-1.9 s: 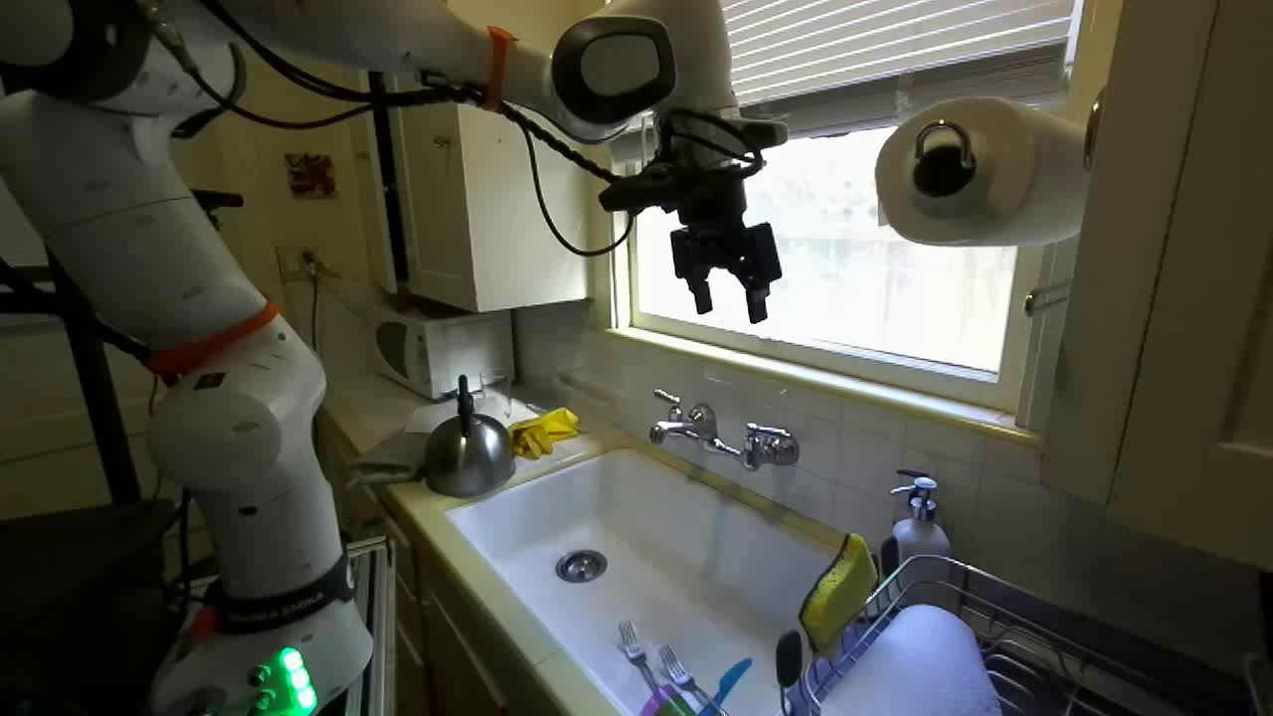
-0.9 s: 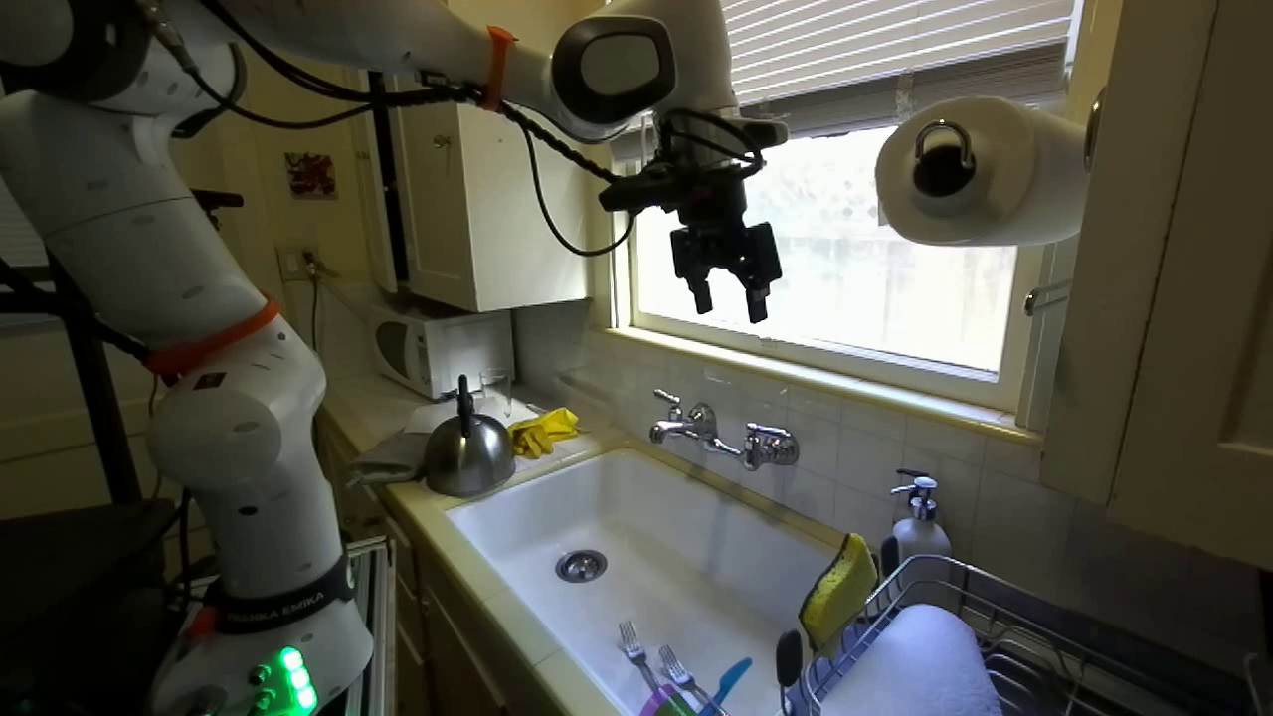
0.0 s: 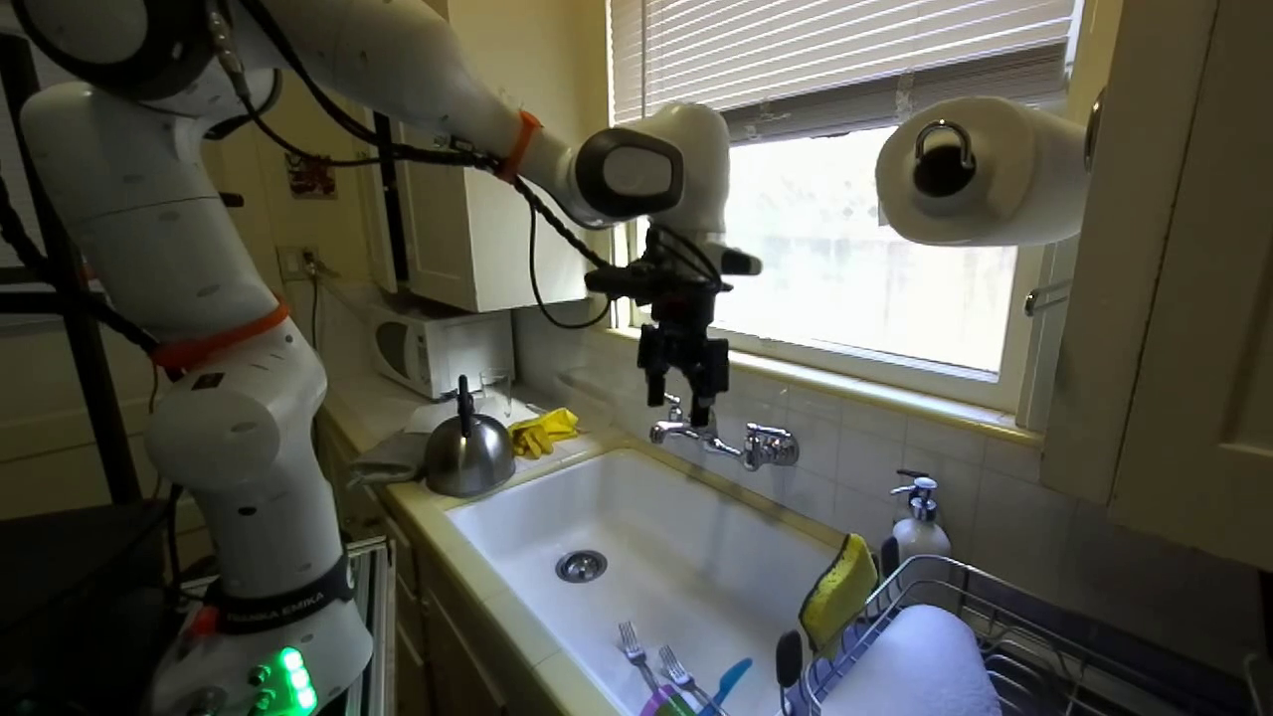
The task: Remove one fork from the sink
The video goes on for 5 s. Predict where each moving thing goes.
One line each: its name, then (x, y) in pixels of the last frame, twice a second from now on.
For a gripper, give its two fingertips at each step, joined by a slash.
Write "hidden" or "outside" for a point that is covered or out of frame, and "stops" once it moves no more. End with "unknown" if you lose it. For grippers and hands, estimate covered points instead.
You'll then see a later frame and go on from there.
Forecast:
gripper: (700, 424)/(658, 406) (632, 512)/(594, 483) (654, 516)/(601, 494) (642, 574)/(591, 557) (618, 611)/(569, 590) (622, 623)/(590, 596) (625, 655)/(593, 620) (651, 648)/(618, 613) (668, 648)/(635, 616) (664, 667)/(631, 638) (677, 663)/(646, 638)

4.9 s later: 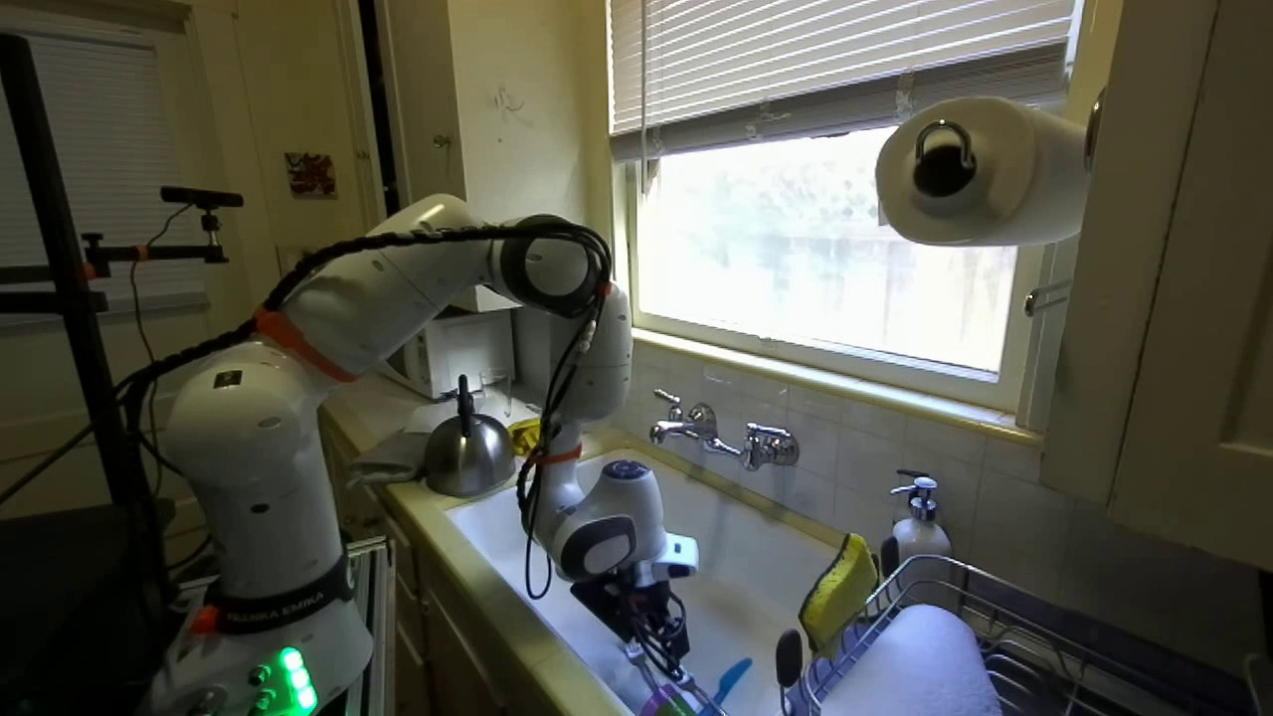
silver metal fork: (712, 702) (715, 705) (723, 709) (722, 691) (726, 643) (741, 586) (765, 524) (796, 471) (828, 449) (931, 389) (983, 429)
gripper: (673, 664)/(641, 638) (686, 661)/(658, 640) (687, 661)/(671, 649) (695, 628)/(690, 624) (709, 576)/(708, 575) (721, 528)/(720, 528) (743, 441)/(742, 441) (765, 402)/(764, 401) (786, 385)/(785, 385) (881, 299)/(879, 299) (904, 346)/(903, 346)

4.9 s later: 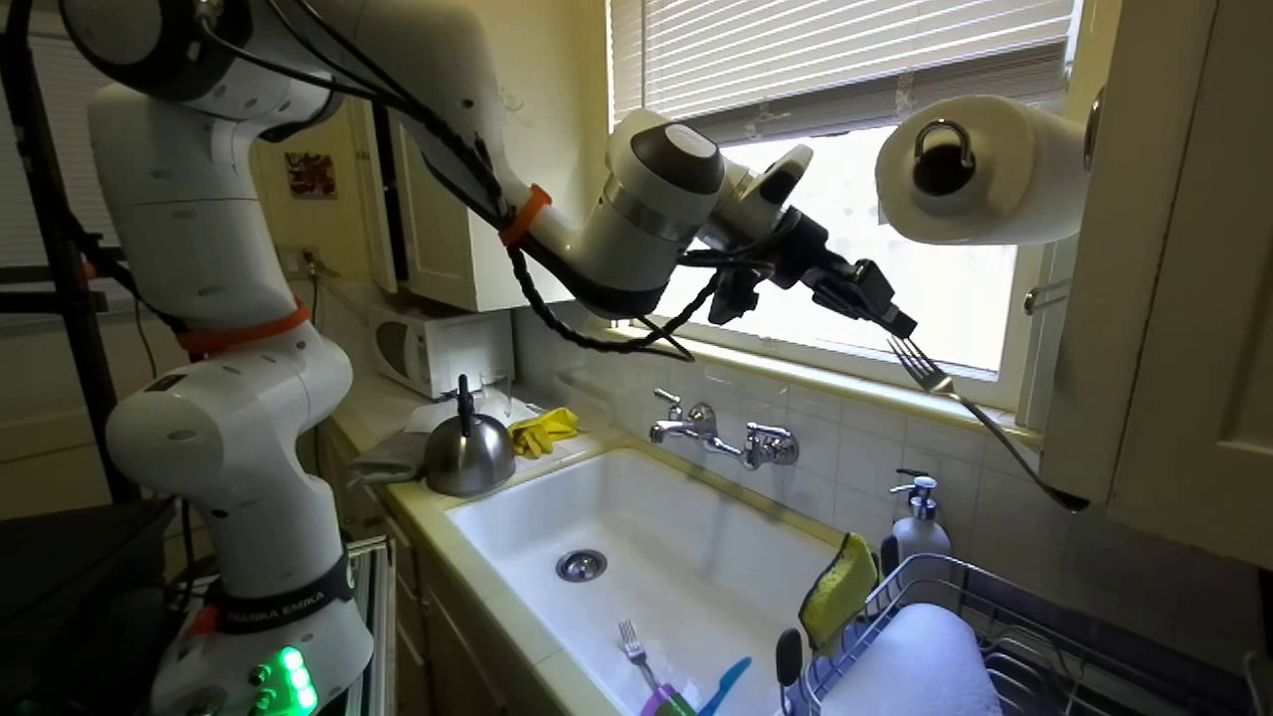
silver metal fork: (985, 422) (970, 479) (955, 536) (967, 585) (998, 627) (1039, 629) (1086, 603) (1090, 640) (1013, 681) (1002, 686) (1002, 686)
gripper: (909, 332)/(908, 333) (853, 438)/(852, 437) (882, 456)/(881, 456) (876, 467)/(874, 467) (924, 529)/(922, 528) (956, 549)/(954, 548) (993, 506)/(991, 505) (995, 533)/(994, 533) (988, 558)/(962, 558) (990, 434)/(943, 443) (879, 389)/(833, 399)

